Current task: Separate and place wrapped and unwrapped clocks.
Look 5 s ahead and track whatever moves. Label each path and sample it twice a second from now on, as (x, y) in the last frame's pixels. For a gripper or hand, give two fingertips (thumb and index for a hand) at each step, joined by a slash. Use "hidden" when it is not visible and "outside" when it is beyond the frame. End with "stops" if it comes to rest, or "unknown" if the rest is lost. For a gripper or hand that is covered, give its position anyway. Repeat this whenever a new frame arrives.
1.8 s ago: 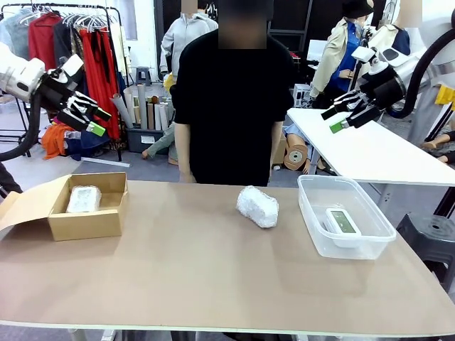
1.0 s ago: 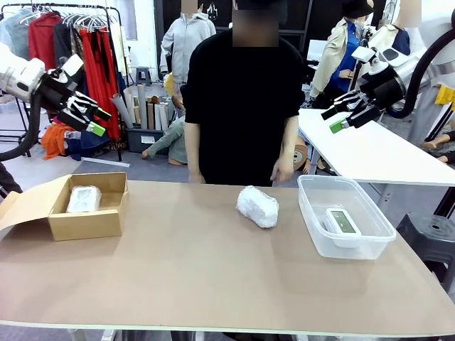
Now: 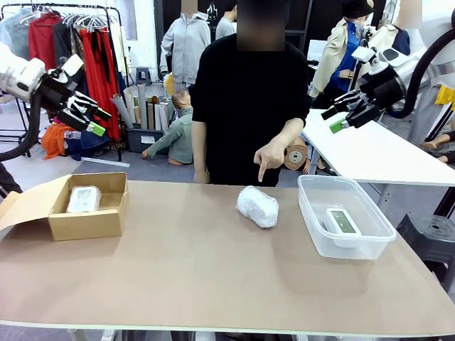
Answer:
robot's left gripper: (103, 132)/(109, 118) (103, 132)/(109, 118) (103, 132)/(109, 118) (119, 148)/(124, 135) (159, 175)/(156, 163) (182, 195)/(174, 181) (181, 193)/(173, 179) (194, 189)/(183, 175) (209, 184)/(190, 171) (237, 185)/(213, 177) (241, 183)/(216, 177)

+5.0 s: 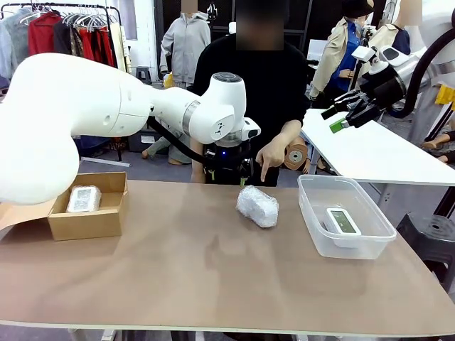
bubble-wrapped clock: (257, 207) (257, 207) (257, 207) (257, 207) (257, 207) (257, 207) (257, 207) (258, 203) (259, 199) (255, 188) (246, 172)
hand on the right: (259, 163)/(262, 181) (258, 166)/(262, 181) (258, 165)/(262, 181) (258, 165)/(262, 181) (258, 165)/(262, 181) (258, 165)/(262, 181) (259, 165)/(262, 181) (269, 172)/(273, 184) (282, 182)/(286, 187) (274, 170)/(275, 179) outside
robot's left gripper: (241, 183)/(216, 177) (242, 185)/(216, 182) (262, 190)/(237, 195) (273, 192)/(250, 202) (273, 200)/(252, 210) (272, 202)/(251, 213) (272, 203)/(251, 214) (269, 206)/(256, 212) (270, 200)/(257, 205) (266, 190)/(251, 192) (256, 178)/(239, 176)

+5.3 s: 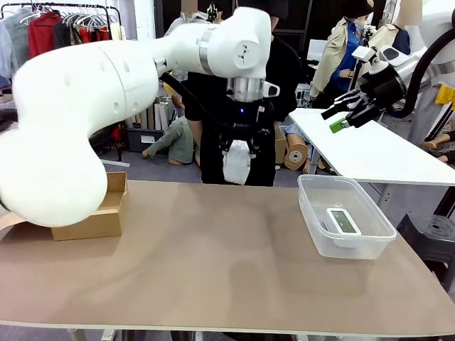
bubble-wrapped clock: (237, 161) (230, 138) (225, 132) (227, 134) (227, 134) (227, 135) (213, 128) (182, 120) (149, 117) (118, 115) (94, 112)
robot's left gripper: (247, 164)/(230, 162) (242, 141)/(223, 140) (235, 136)/(217, 134) (237, 138)/(219, 135) (237, 138)/(219, 135) (237, 138)/(219, 136) (226, 133)/(207, 133) (186, 115)/(173, 116) (150, 101)/(137, 98) (134, 95)/(118, 90) (90, 126)/(73, 119)

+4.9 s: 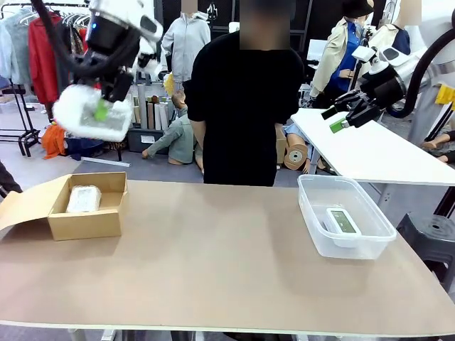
bubble-wrapped clock: (93, 113) (96, 108) (99, 104) (103, 111) (104, 125) (98, 144) (92, 164) (93, 178) (99, 186) (101, 193) (102, 198)
robot's left gripper: (99, 117)/(82, 110) (87, 118)/(66, 113) (110, 108)/(89, 105) (109, 105)/(88, 102) (118, 136)/(98, 135) (99, 164)/(79, 165) (100, 171)/(80, 172) (102, 177)/(83, 178) (109, 184)/(91, 185) (111, 195)/(94, 195) (110, 199)/(93, 200)

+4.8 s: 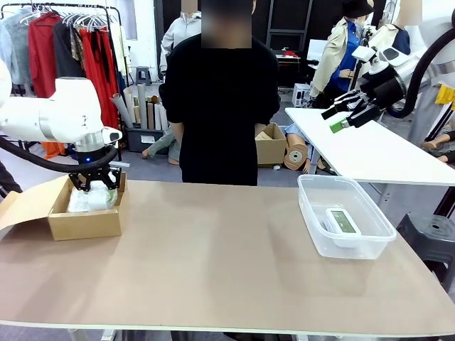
robot's left gripper: (110, 198)/(93, 199) (112, 200)/(95, 201) (114, 202)/(98, 202) (116, 201)/(100, 202) (118, 207)/(102, 207) (117, 207)/(101, 208) (120, 201)/(97, 202) (122, 193)/(94, 195) (124, 183)/(95, 185) stops

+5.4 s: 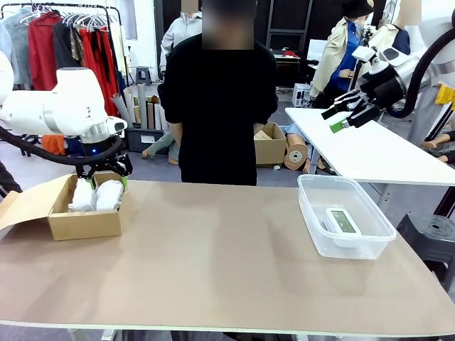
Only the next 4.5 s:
robot's left gripper: (124, 184)/(95, 187) (131, 176)/(103, 179) (140, 155)/(120, 162) (147, 134)/(138, 134) (148, 136)/(140, 134) (148, 136)/(141, 134) (142, 135)/(142, 126) (134, 132)/(144, 120) (133, 127)/(144, 113) (134, 123)/(142, 108)

